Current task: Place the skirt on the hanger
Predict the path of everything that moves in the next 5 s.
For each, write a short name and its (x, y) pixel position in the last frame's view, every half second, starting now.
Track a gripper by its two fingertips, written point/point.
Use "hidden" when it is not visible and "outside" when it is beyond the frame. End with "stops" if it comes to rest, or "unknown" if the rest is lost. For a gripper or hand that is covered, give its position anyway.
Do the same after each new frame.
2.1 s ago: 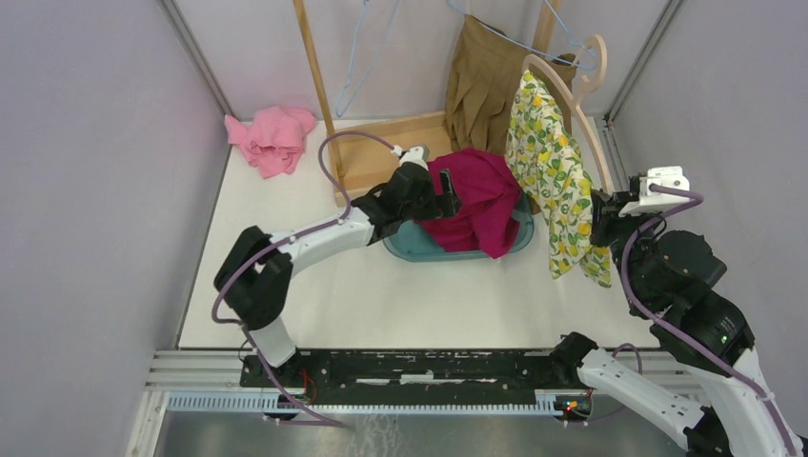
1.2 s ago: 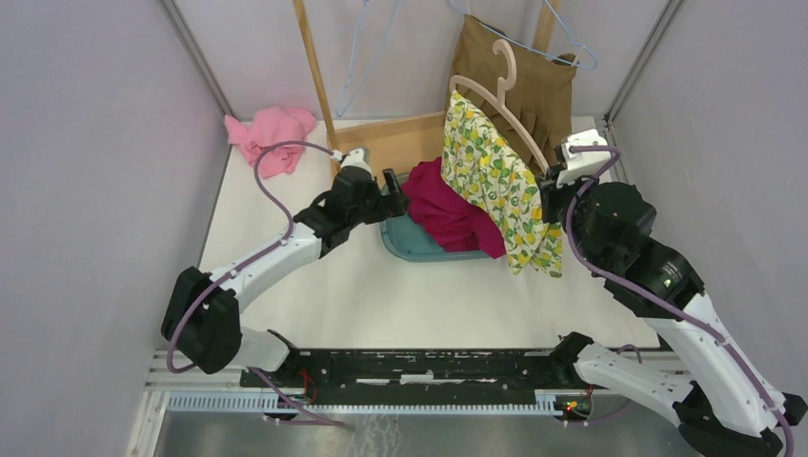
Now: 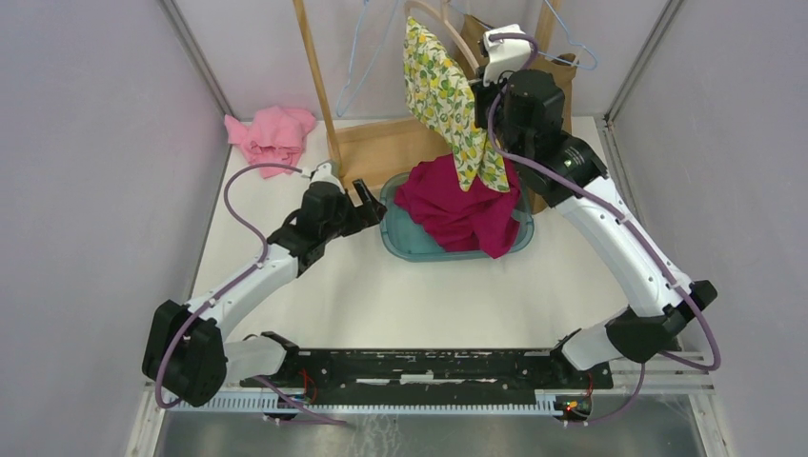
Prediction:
lemon-print skirt: (451, 101) (452, 76) (448, 71) (445, 69) (441, 71) (443, 74) (452, 81) (454, 64) stops
wooden hanger: (448, 32) (452, 10) (449, 6) (447, 5) (447, 9) (451, 12) (462, 25) (470, 23) stops
blue wire hanger: (364, 45) (364, 45) (364, 45) (364, 45) (366, 45) (366, 45) (364, 45) (367, 47) (383, 46) stops
robot's right gripper: (481, 86)/(481, 86) (480, 58)/(481, 58) (473, 44)/(473, 44) (470, 45)/(471, 45) (471, 61)/(471, 61) (470, 64)/(476, 63) (480, 89)/(504, 88) (581, 112)/(602, 123) (593, 128)/(603, 140) (555, 136)/(564, 143) (533, 144)/(547, 148)

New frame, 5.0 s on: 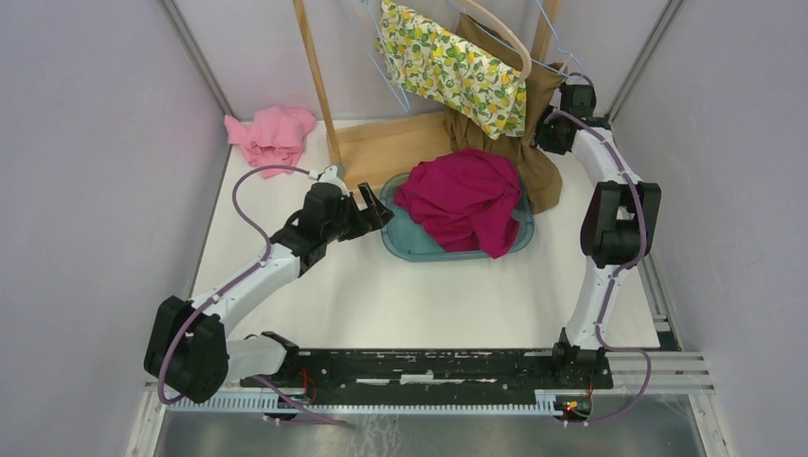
brown skirt: (506, 110) (502, 110) (496, 110) (496, 110) (502, 111) (501, 111) (497, 112) (498, 130) (499, 149) (500, 161) (502, 161)
blue wire hanger: (523, 32) (514, 34) (505, 35) (509, 35) (516, 33) (514, 34) (510, 35) (523, 30) (537, 23) (531, 23) (515, 25)
robot's right gripper: (533, 144)/(547, 148) (516, 159)/(530, 161) (515, 163)/(532, 164) (521, 162)/(536, 164) (535, 170)/(550, 174) (531, 175)/(546, 177) (521, 179)/(532, 179) (525, 181)/(527, 181) (530, 201)/(530, 201) (529, 214)/(537, 214) (537, 201)/(552, 203)

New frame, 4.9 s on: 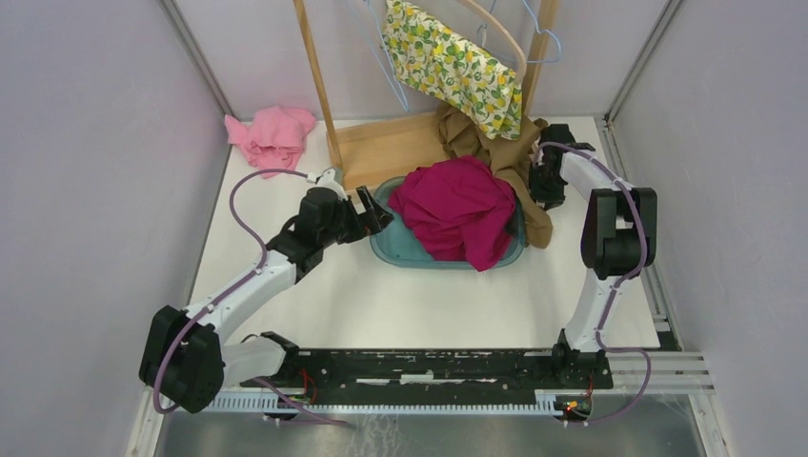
lemon-print skirt: (453, 67) (453, 66) (453, 66) (452, 67) (437, 76) (412, 81) (387, 89) (406, 88) (407, 87) (403, 88) (417, 85)
wooden hanger: (468, 24) (468, 24) (468, 24) (467, 24) (457, 29) (429, 32) (396, 32) (402, 35) (403, 35) (401, 35) (415, 34)
brown skirt: (501, 162) (503, 161) (504, 160) (504, 160) (503, 151) (502, 143) stops
blue wire hanger: (515, 25) (517, 25) (517, 25) (517, 25) (510, 27) (492, 28) (485, 28) stops
blue wire hanger: (383, 44) (383, 44) (382, 44) (382, 44) (380, 44) (378, 45) (364, 48) (359, 47) (364, 48) stops
robot's left gripper: (365, 226)/(391, 217) (365, 226)/(392, 217) (368, 223)/(395, 214) (382, 223)/(411, 217) (380, 222)/(409, 216) (376, 222)/(405, 216) (373, 222)/(402, 215) (373, 223)/(402, 216) (383, 226)/(412, 221) stops
robot's right gripper: (533, 207)/(546, 209) (563, 153)/(580, 156) (560, 119)/(574, 122) (527, 103)/(536, 108) (465, 132)/(474, 133) (429, 124)/(441, 121) (402, 130)/(414, 123) (444, 172)/(461, 163) (512, 93)/(545, 87) (493, 32)/(525, 35) (505, 21)/(536, 29)

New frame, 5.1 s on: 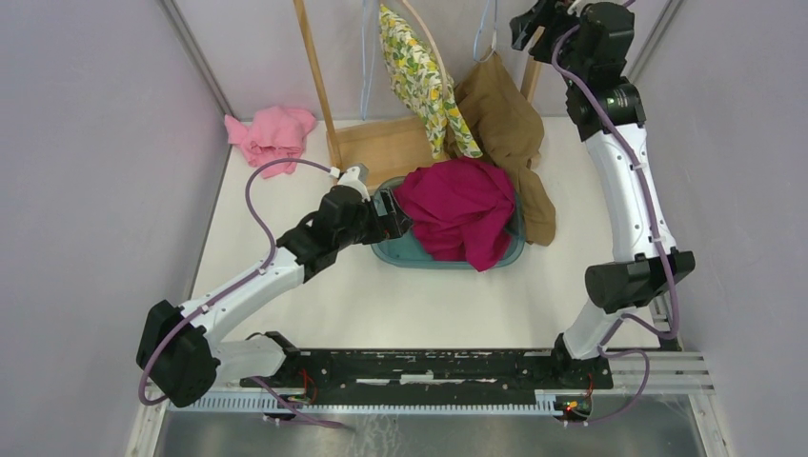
lemon-print skirt: (424, 83) (411, 79) (416, 71) (409, 72) stops
blue wire hanger: (485, 28) (485, 28) (485, 28) (485, 28) (485, 28) hidden (501, 26) (519, 21) (535, 15) (539, 16) (557, 24)
robot's right gripper: (517, 20)/(547, 29) (549, 87)/(566, 101) (535, 48)/(550, 60) (488, 20)/(510, 18) (441, 57)/(469, 52) (468, 51)/(496, 47) (526, 31)/(552, 31) (555, 43)/(563, 43) (552, 42)/(552, 42) (553, 21)/(553, 21) (576, 15)/(576, 15)

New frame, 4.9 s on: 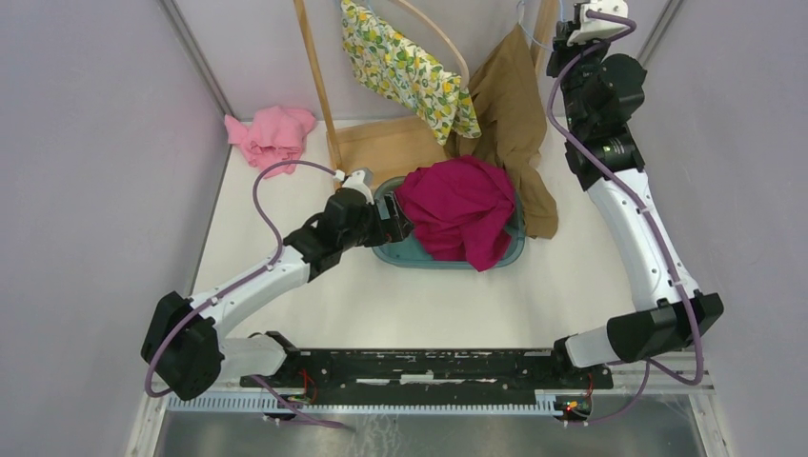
brown skirt: (508, 130) (521, 137) (539, 160) (534, 201) (502, 237) (482, 249) (473, 254) (457, 260) (441, 267) (432, 273) (423, 279)
blue wire hanger: (543, 18) (593, 43) (627, 87) (598, 139) (511, 181) (451, 184) (410, 190) (383, 218) (359, 243) (361, 232) (364, 222)
robot's left gripper: (383, 230)/(412, 226) (385, 228)/(414, 223) (404, 182)/(431, 183) (389, 165)/(417, 169) (367, 174)/(396, 177) (367, 216)/(397, 217) (365, 214)/(395, 214) (354, 216)/(385, 215) (355, 222)/(386, 216) (379, 219)/(383, 218) (383, 222)/(383, 222)
robot's right gripper: (565, 19)/(565, 19) (623, 52)/(623, 52) (677, 123)/(677, 123) (684, 203)/(684, 203) (561, 209)/(561, 209) (510, 197)/(510, 197) (465, 195)/(465, 195) (395, 228)/(395, 228) (391, 241)/(391, 241) (397, 255)/(397, 255) (413, 272)/(420, 260)

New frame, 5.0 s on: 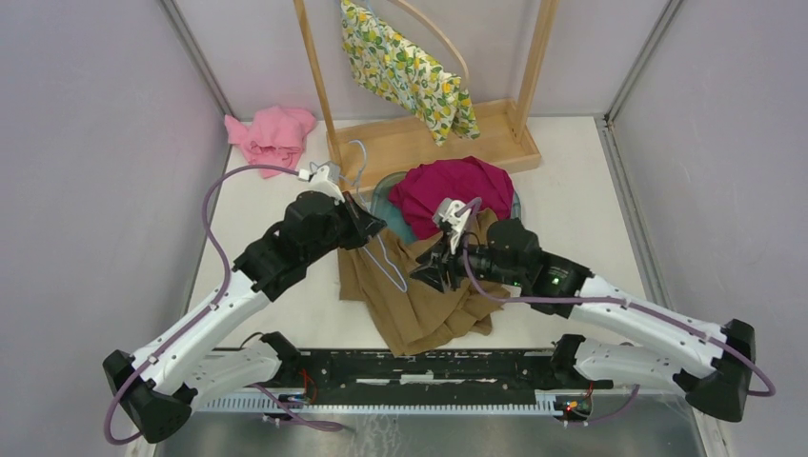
brown skirt: (423, 279) (425, 279) (427, 279) (427, 279) (427, 279) (427, 279) (427, 279) (428, 279) (430, 276) (432, 270) (436, 263)
blue wire hanger: (364, 222) (363, 222) (362, 222) (360, 221) (359, 221) (359, 221) (359, 221) (359, 220) (359, 213) (360, 202) (362, 204)
robot's left gripper: (383, 222)/(383, 222) (380, 223)/(380, 223) (381, 223)/(381, 223) (378, 222)/(378, 222) (376, 223)/(376, 223) (377, 224)/(377, 224) (377, 224)/(377, 224) (378, 223)/(378, 223) (378, 215)/(378, 215) (383, 200)/(383, 200) (379, 202)/(379, 202)
robot's right gripper: (409, 273)/(415, 261) (413, 307)/(415, 296) (380, 350)/(381, 338) (357, 333)/(359, 317) (346, 309)/(349, 294) (347, 307)/(350, 292) (351, 296)/(353, 282) (350, 289)/(350, 289) (374, 283)/(374, 283) (397, 284)/(397, 284) (417, 272)/(417, 272)

